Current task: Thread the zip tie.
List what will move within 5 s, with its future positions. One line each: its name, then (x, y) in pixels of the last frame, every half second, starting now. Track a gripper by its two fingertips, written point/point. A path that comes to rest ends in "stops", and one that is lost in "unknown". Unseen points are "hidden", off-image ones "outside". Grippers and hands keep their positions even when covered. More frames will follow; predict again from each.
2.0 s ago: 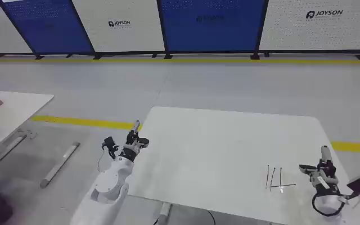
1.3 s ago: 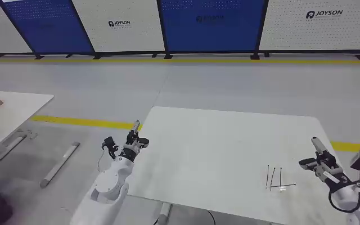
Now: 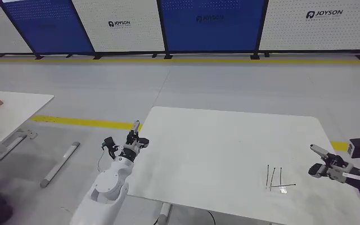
robot's right gripper: (312, 146)/(309, 169) (326, 146)/(322, 165) (305, 153)/(310, 173) (300, 156)/(307, 175) (286, 162)/(297, 178) (291, 165)/(298, 180) (291, 170)/(297, 185) (289, 173)/(296, 188) (289, 177)/(293, 186) (289, 179)/(292, 186) (289, 181)/(291, 185)

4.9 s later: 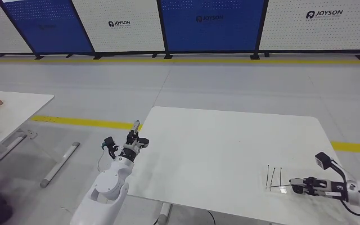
black zip tie: (283, 186) (283, 186) (286, 184) (287, 182) (278, 177) (266, 169) (254, 162) (246, 159) (239, 156) (233, 156) (227, 156)
robot's left gripper: (145, 139)/(137, 120) (145, 139)/(137, 120) (145, 139)/(137, 120) (145, 139)/(137, 120) (145, 139)/(137, 120) (145, 139)/(138, 120) (178, 154)/(183, 139) (180, 154)/(187, 141) (204, 161)/(213, 148) (218, 172)/(226, 160) (222, 175)/(228, 161)
robot's right gripper: (289, 181)/(292, 186) (291, 183)/(291, 184) (295, 182)/(295, 182) (298, 181)/(298, 182) (291, 173)/(291, 173) (280, 168)/(280, 169) (261, 161)/(261, 161) (257, 161)/(257, 161) (247, 156)/(247, 157) (238, 157)/(238, 157) (235, 157)/(235, 157)

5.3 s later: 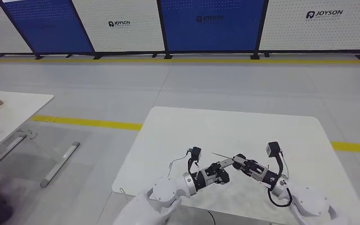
black zip tie: (224, 156) (224, 156) (224, 156) (224, 156) (224, 156) (224, 156) (224, 156) (222, 154) (214, 153) (207, 148) (200, 145)
robot's left gripper: (227, 174)/(233, 159) (222, 160)/(227, 146) (222, 162)/(227, 149) (225, 159)/(227, 152) (227, 156)/(227, 156) (225, 159)/(229, 151) (228, 155)/(228, 154) (229, 156)/(229, 156) (213, 153)/(213, 153) (213, 149)/(213, 149) (201, 141)/(201, 141)
robot's right gripper: (232, 157)/(232, 158) (232, 157)/(232, 158) (232, 157)/(232, 158) (232, 157)/(232, 158) (232, 157)/(232, 158) (232, 157)/(232, 158) (232, 157)/(232, 158) (234, 156)/(234, 158) (254, 155)/(249, 167) stops

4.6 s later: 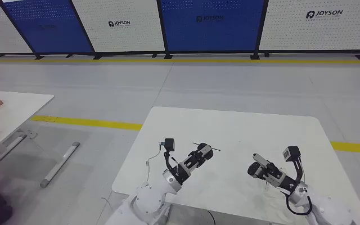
black zip tie: (206, 146) (199, 145) (205, 151) (201, 146) (207, 152) (214, 160) stops
robot's left gripper: (211, 145)/(211, 145) (203, 143)/(203, 143) (209, 150)/(209, 150) (208, 142)/(208, 142) (213, 155)/(213, 155) (218, 160)/(218, 160) stops
robot's right gripper: (254, 155)/(249, 167) (254, 155)/(249, 167) (254, 155)/(249, 167) (254, 155)/(249, 167) (254, 155)/(249, 167) (254, 155)/(249, 167) (268, 153)/(273, 166) (269, 153)/(278, 167) (261, 162)/(285, 170) (259, 160)/(284, 168) (260, 169)/(291, 174)

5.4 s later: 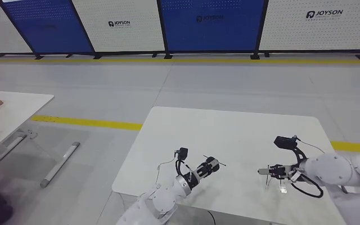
black zip tie: (267, 175) (267, 175) (267, 175) (267, 176) (268, 176) (269, 175) (271, 172) (266, 164) (263, 159) stops
robot's right gripper: (258, 172)/(288, 176) (264, 175)/(280, 177) (264, 176)/(275, 177) (262, 176)/(273, 178) (266, 176)/(268, 176) (266, 176)/(266, 177) (272, 171)/(272, 171) (266, 170)/(267, 170) (263, 157)/(263, 157) stops

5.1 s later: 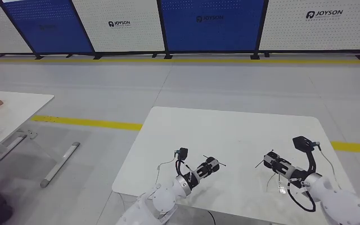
black zip tie: (214, 160) (212, 157) (210, 154) (210, 153) (211, 151) stops
black zip tie: (264, 159) (259, 157) (253, 155) (251, 152) (248, 151) (243, 151) (238, 150) stops
robot's left gripper: (218, 160)/(218, 160) (213, 153)/(213, 153) (213, 153)/(213, 153) (212, 152)/(213, 152) (214, 149)/(214, 149) stops
robot's right gripper: (263, 157)/(263, 157) (263, 157)/(263, 157) (252, 153)/(252, 153) (252, 150)/(252, 150) (249, 149)/(249, 149) (239, 147)/(239, 147) (237, 146)/(238, 146) stops

